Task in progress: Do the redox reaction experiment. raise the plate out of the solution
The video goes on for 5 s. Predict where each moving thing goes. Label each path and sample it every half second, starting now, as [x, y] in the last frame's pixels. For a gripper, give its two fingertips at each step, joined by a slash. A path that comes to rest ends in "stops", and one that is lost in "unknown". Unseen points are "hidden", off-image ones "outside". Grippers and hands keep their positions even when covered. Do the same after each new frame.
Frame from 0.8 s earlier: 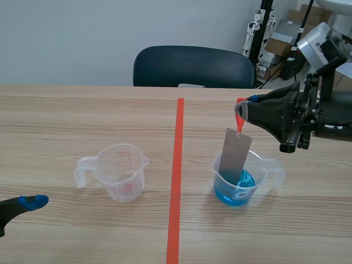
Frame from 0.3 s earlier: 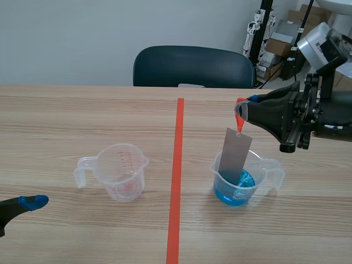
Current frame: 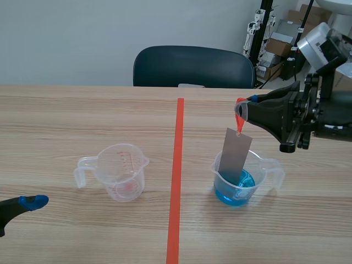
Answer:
metal plate with red ribbon: [233, 158] [233, 158] [233, 158] [240, 151] [242, 142] [252, 137] [258, 130] [261, 118] [267, 108] [269, 103] [272, 98]
robot's left gripper: [47, 211]/outside [47, 211]/outside [47, 211]/outside [47, 211]/outside [46, 210]/outside [50, 224]/[56, 250] [62, 221]/[62, 221] [106, 208]/[106, 208] [117, 179]/[117, 179] [142, 161]/[142, 161] [162, 144]/[162, 144]
robot's right gripper: [246, 106]/[246, 105] [246, 106]/[246, 105] [246, 105]/[246, 105] [254, 100]/[255, 100] [259, 88]/[259, 88] [273, 82]/[273, 82] [277, 69]/[277, 69] [284, 50]/[284, 49] [299, 31]/[299, 30] [308, 15]/[308, 15] [308, 14]/[308, 13]

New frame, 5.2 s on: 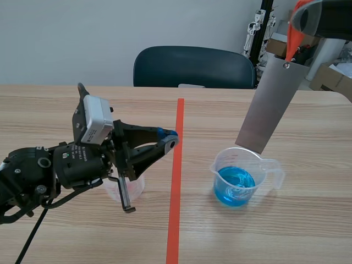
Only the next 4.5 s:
robot's left gripper: [176, 144]/[176, 144] [191, 139]/[191, 139] [201, 136]/[201, 136] [213, 142]/[213, 142] stops

